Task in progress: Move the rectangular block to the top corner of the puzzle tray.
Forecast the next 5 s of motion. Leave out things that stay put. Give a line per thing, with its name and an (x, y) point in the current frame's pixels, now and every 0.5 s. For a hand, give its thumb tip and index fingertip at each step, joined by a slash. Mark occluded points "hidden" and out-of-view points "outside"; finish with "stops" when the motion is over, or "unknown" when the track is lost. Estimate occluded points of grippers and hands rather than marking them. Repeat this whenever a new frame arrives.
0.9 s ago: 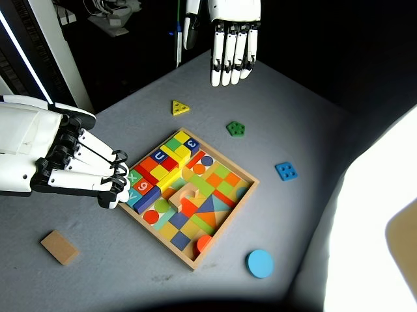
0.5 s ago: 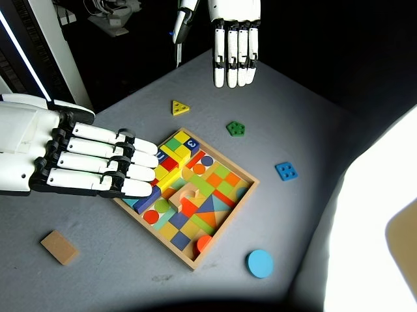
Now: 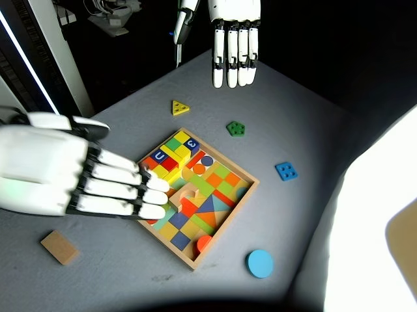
left robot hand: (108, 131)/(158, 178) (137, 145)/(178, 184) (167, 159)/(197, 190) (173, 162)/(198, 185) (173, 166)/(194, 185) (169, 168)/(190, 187) (166, 167)/(191, 193) (164, 177)/(192, 209) (168, 188)/(195, 222) (171, 198)/(197, 233) (170, 195)/(198, 232)

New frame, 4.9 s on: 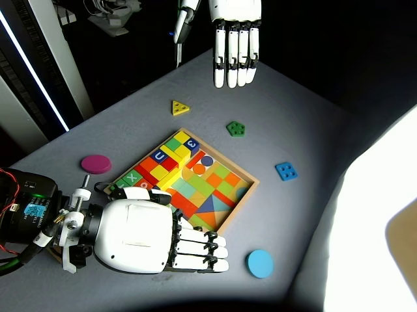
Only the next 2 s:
left robot hand: (171, 198)/(198, 234) (165, 182)/(196, 223) (153, 163)/(181, 208) (144, 153)/(166, 196) (146, 155)/(167, 193)
right robot hand: (177, 43)/(218, 87) (178, 44)/(218, 87) (179, 45)/(217, 87) (181, 45)/(212, 79) (184, 46)/(208, 72)

